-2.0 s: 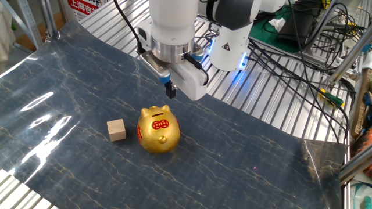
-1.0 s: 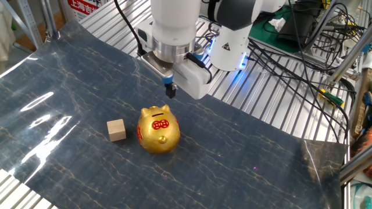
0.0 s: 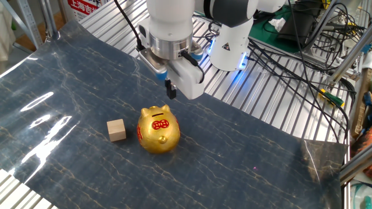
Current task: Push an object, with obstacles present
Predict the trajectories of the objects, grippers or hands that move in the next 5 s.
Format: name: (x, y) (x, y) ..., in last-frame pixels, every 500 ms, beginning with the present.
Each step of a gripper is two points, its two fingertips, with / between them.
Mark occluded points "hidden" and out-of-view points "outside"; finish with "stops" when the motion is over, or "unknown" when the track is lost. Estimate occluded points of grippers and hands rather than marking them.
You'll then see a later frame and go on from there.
gripper: (171, 97)/(171, 97) (171, 96)/(171, 96) (171, 97)/(171, 97) (151, 105)/(151, 105) (128, 108)/(128, 108) (115, 110)/(115, 110) (111, 116)/(111, 116) (110, 117)/(110, 117) (110, 118)/(110, 118) (110, 117)/(110, 117) (110, 114)/(110, 114)

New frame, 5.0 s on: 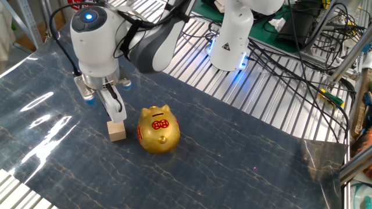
gripper: (110, 114)/(110, 114) (112, 114)/(112, 114) (113, 116)/(113, 116) (114, 118)/(114, 118) (113, 119)/(113, 119) (113, 122)/(113, 122) (112, 121)/(112, 121) stops

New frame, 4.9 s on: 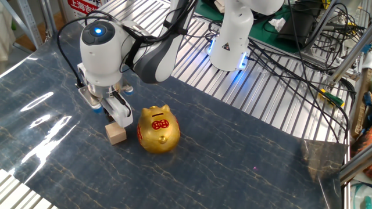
wooden cube: (116, 133) (116, 133) (116, 133) (116, 133) (116, 133) (116, 133) (116, 133) (117, 134) (118, 137) (120, 139) (126, 149)
gripper: (111, 120)/(111, 120) (110, 120)/(110, 120) (110, 119)/(110, 119) (109, 122)/(109, 122) (109, 122)/(109, 122) (109, 121)/(109, 121) (109, 120)/(109, 120) (111, 120)/(111, 120) (111, 122)/(111, 122) (117, 130)/(117, 130) (122, 137)/(122, 137)

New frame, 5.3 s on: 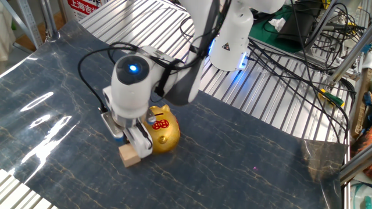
wooden cube: (130, 155) (136, 165) (139, 171) (139, 171) (139, 171) (139, 171) (139, 171) (140, 171) (149, 174) (160, 178) (163, 179)
gripper: (127, 142)/(127, 142) (135, 152)/(135, 152) (141, 157)/(141, 157) (140, 157)/(140, 157) (130, 155)/(130, 155) (123, 156)/(123, 156) (123, 159)/(123, 159) (128, 162)/(128, 162) (139, 168)/(139, 168) (150, 168)/(150, 168) (154, 169)/(154, 169)

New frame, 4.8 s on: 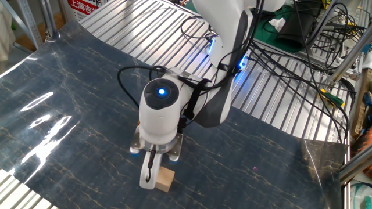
wooden cube: (163, 179) (163, 179) (163, 179) (163, 179) (163, 179) (164, 179) (165, 181) (166, 182) (170, 184) (172, 185) (176, 186)
gripper: (154, 168)/(154, 168) (147, 173)/(147, 173) (146, 174)/(146, 174) (150, 172)/(150, 172) (149, 173)/(149, 173) (149, 172)/(149, 172) (149, 173)/(149, 173) (155, 177)/(155, 177) (158, 179)/(158, 179) (161, 179)/(161, 179) (178, 183)/(178, 183)

